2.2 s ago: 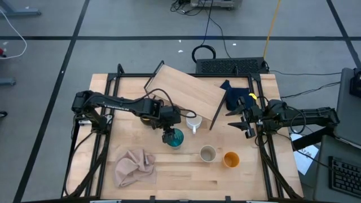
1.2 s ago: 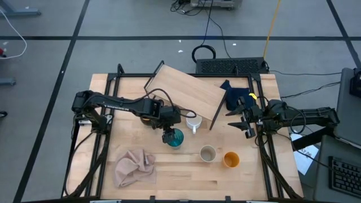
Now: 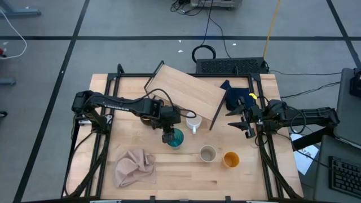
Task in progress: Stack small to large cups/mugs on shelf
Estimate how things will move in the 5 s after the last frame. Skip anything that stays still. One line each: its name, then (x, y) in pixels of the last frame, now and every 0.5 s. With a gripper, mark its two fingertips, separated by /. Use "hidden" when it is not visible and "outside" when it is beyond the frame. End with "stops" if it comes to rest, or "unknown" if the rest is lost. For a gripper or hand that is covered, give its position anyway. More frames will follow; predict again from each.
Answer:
teal translucent tumbler: (175, 139) (173, 140) (170, 127) (167, 115) (164, 102) (160, 93) (157, 83) (155, 80) (156, 83) (158, 83) (158, 81)
robot's left gripper: (173, 125)/(174, 132) (173, 130)/(173, 130) (170, 134)/(170, 134) (168, 121)/(168, 121) (163, 90)/(163, 90) (161, 57)/(161, 57) (155, 61)/(155, 61) (151, 70)/(151, 70) (156, 73)/(156, 74) (158, 71)/(158, 71) (157, 68)/(158, 70)

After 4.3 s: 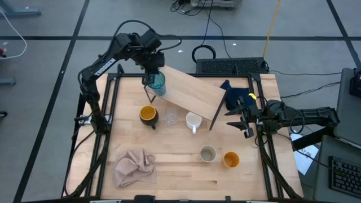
robot's left gripper: (157, 73)/(157, 73) (158, 69)/(158, 70) (158, 67)/(158, 69) (157, 66)/(157, 67) (157, 64)/(157, 66) (157, 63)/(157, 65) (156, 60)/(157, 65) (155, 55)/(156, 60) (148, 76)/(148, 82) (152, 110)/(151, 118) (174, 126)/(173, 133)

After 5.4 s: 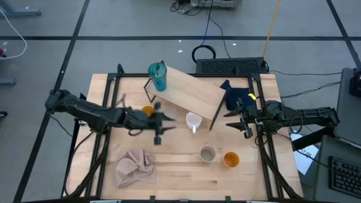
robot's left gripper: (176, 120)/(176, 126) (143, 109)/(144, 114) (142, 116)/(142, 121) (142, 119)/(142, 125) (142, 119)/(142, 125) (142, 119)/(142, 125) (142, 119)/(142, 124) (142, 117)/(143, 123) (145, 115)/(146, 120) (146, 116)/(147, 122) (148, 124)/(150, 129)
robot's right gripper: (226, 124)/(224, 116) (226, 123)/(224, 116) (225, 123)/(223, 115) (220, 122)/(218, 115) (222, 119)/(220, 111) (231, 128)/(227, 119) (229, 128)/(225, 120) (229, 128)/(225, 120) (228, 129)/(224, 120) (225, 128)/(222, 120) (219, 127)/(217, 118)

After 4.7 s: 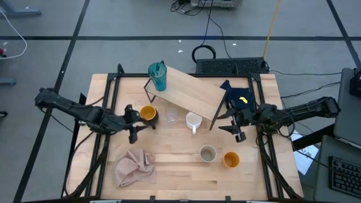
robot's left gripper: (147, 121)/(148, 127) (149, 128)/(151, 133) (149, 129)/(152, 134) (151, 129)/(155, 134) (152, 127)/(156, 130) (155, 125)/(159, 128) (156, 124)/(160, 128) (159, 127)/(159, 127) (160, 131)/(160, 131) (160, 130)/(161, 130) (162, 133)/(162, 133)

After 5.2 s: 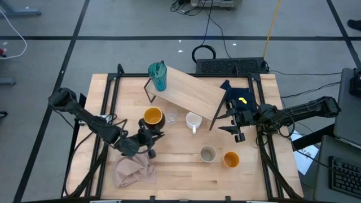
black mug with yellow interior: (154, 118) (164, 111) (171, 102) (175, 95) (177, 94) stops
robot's left gripper: (164, 133)/(165, 134) (173, 130)/(173, 131) (179, 118)/(179, 119) (179, 109)/(179, 110) (182, 108)/(182, 109) (183, 108)/(183, 109) (183, 104)/(183, 109) (183, 105)/(183, 109) (182, 105)/(182, 110) (178, 105)/(178, 109) (173, 106)/(173, 111)

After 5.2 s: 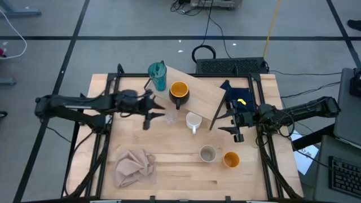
robot's left gripper: (165, 109)/(165, 114) (145, 117)/(145, 122) (145, 121)/(144, 126) (147, 116)/(147, 120) (146, 112)/(146, 117) (141, 111)/(141, 115) stops
robot's right gripper: (218, 127)/(217, 119) (219, 127)/(217, 118) (219, 124)/(218, 115) (219, 123)/(218, 115) (218, 123)/(218, 115) (218, 123)/(218, 115) (219, 123)/(219, 114) (217, 123)/(217, 115) (226, 139)/(222, 130) (216, 146)/(213, 139) (214, 148)/(212, 141)

